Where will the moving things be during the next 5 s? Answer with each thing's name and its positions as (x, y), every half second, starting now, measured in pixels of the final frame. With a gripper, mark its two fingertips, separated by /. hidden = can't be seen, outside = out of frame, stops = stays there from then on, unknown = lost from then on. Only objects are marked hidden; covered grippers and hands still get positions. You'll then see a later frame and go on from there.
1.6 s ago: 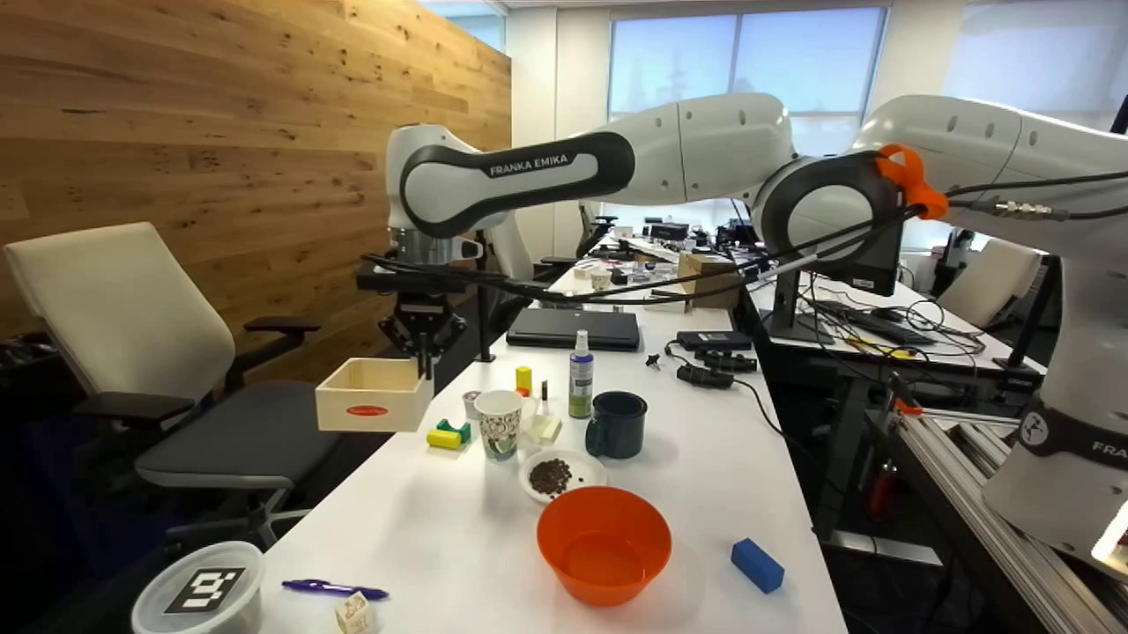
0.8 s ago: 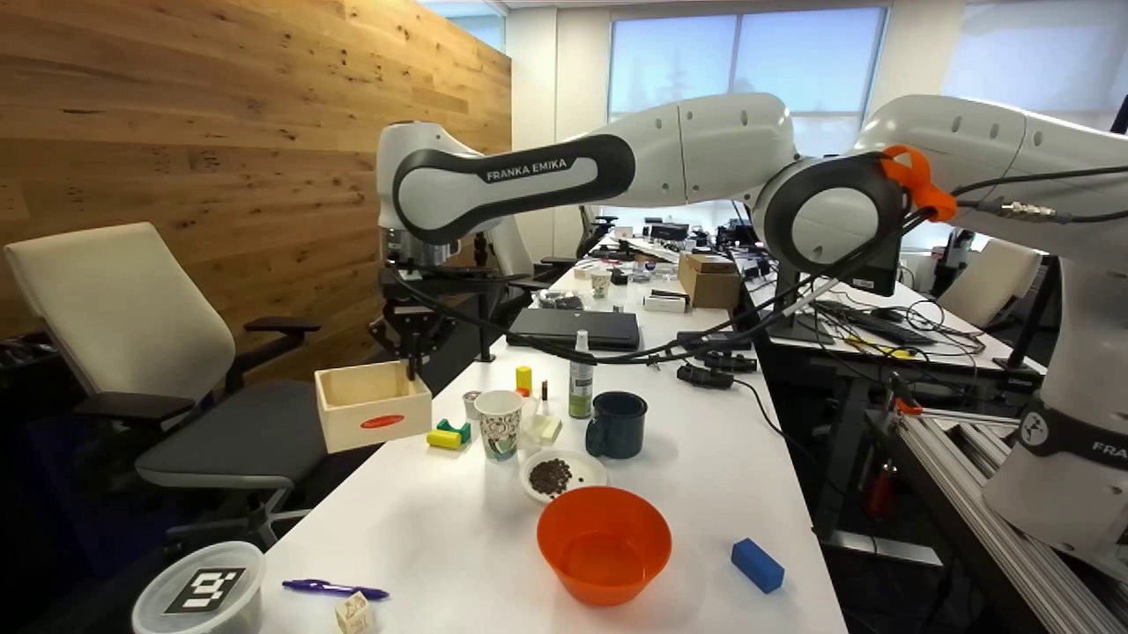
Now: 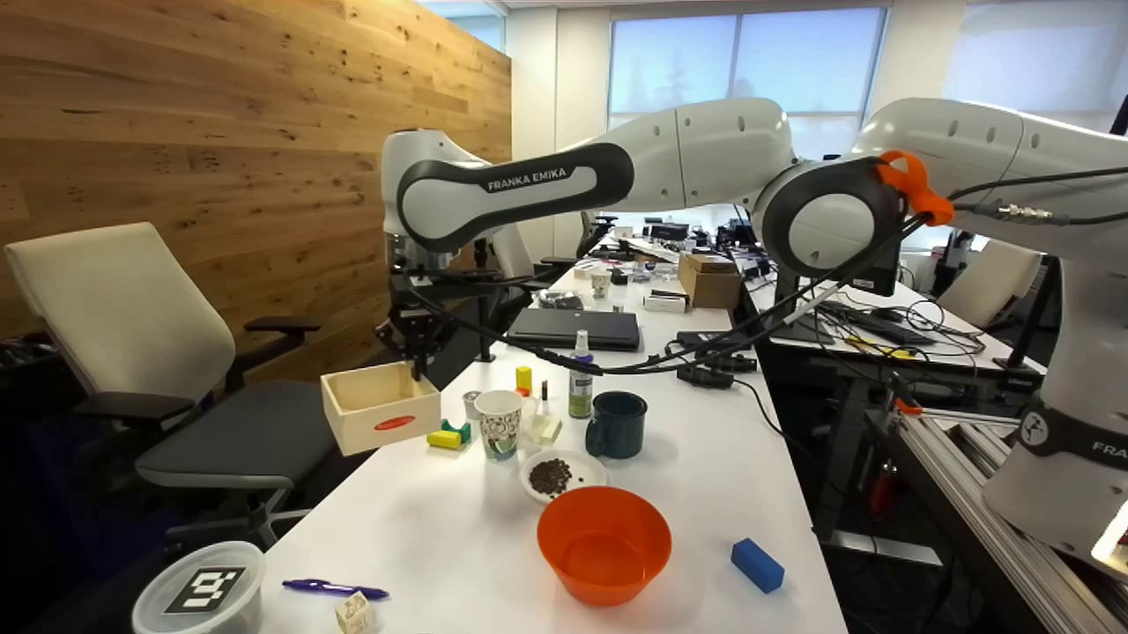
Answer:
wooden box with red logo: (381, 409) (402, 410) (421, 412) (421, 412) (421, 412) (421, 412) (429, 394) (438, 374) (442, 368) (440, 373) (431, 377)
gripper: (422, 376)/(419, 377) (448, 374)/(445, 375) (457, 377)/(453, 378) (457, 377)/(454, 378) (457, 377)/(454, 378) (457, 378)/(454, 380) (459, 351)/(456, 352) (478, 339)/(476, 339) (479, 347)/(476, 347) (479, 350)/(476, 350) (473, 356)/(469, 357)

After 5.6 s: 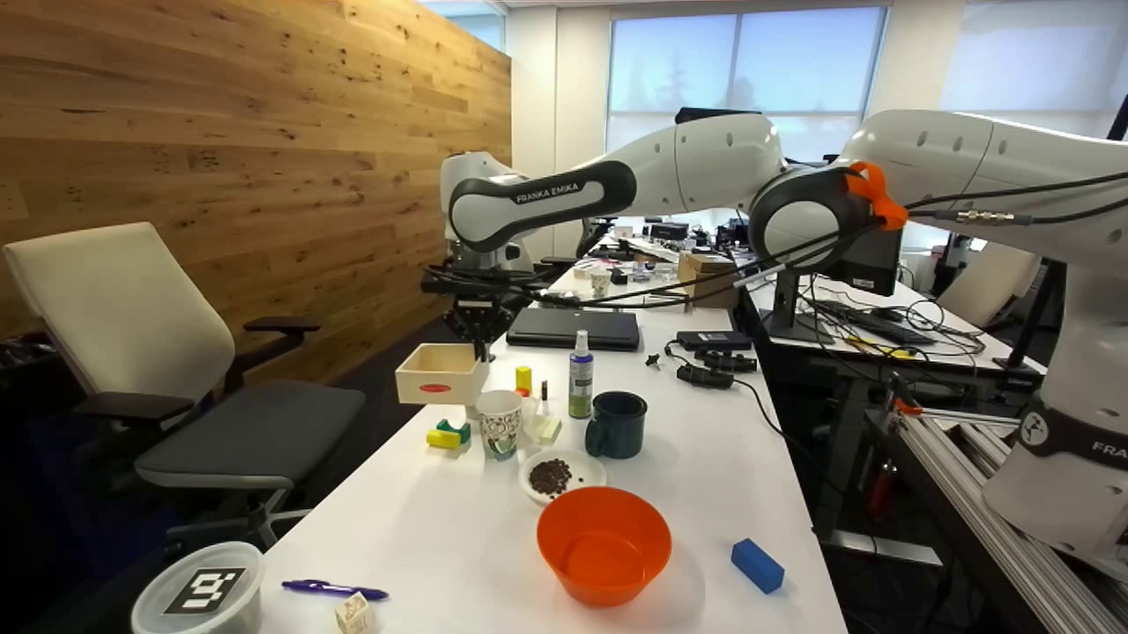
wooden box with red logo: (442, 375) (447, 365) (449, 367) (451, 369) (454, 372) (462, 372) (470, 373) (472, 373) (472, 383) (482, 379) (494, 371)
gripper: (484, 359)/(482, 359) (489, 351)/(486, 351) (490, 350)/(487, 350) (491, 350)/(488, 350) (490, 350)/(487, 350) (492, 348)/(490, 349) (495, 346)/(493, 347) (496, 345)/(494, 346) (493, 356)/(491, 357) (498, 353)/(496, 354) (511, 341)/(509, 342)

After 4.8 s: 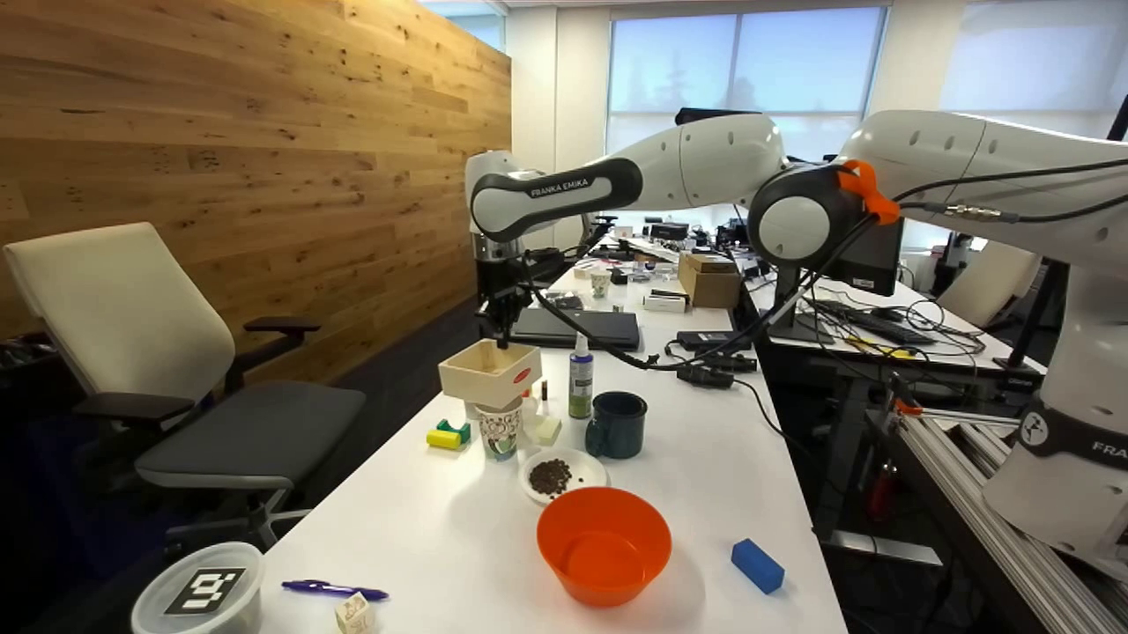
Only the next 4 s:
gripper: (507, 345)/(505, 346) (513, 342)/(512, 343) (513, 354)/(512, 355) (503, 357)/(501, 358) (504, 357)/(503, 358) (505, 355)/(501, 359) (510, 348)/(498, 361) (502, 331)/(482, 341) (501, 316)/(481, 320)

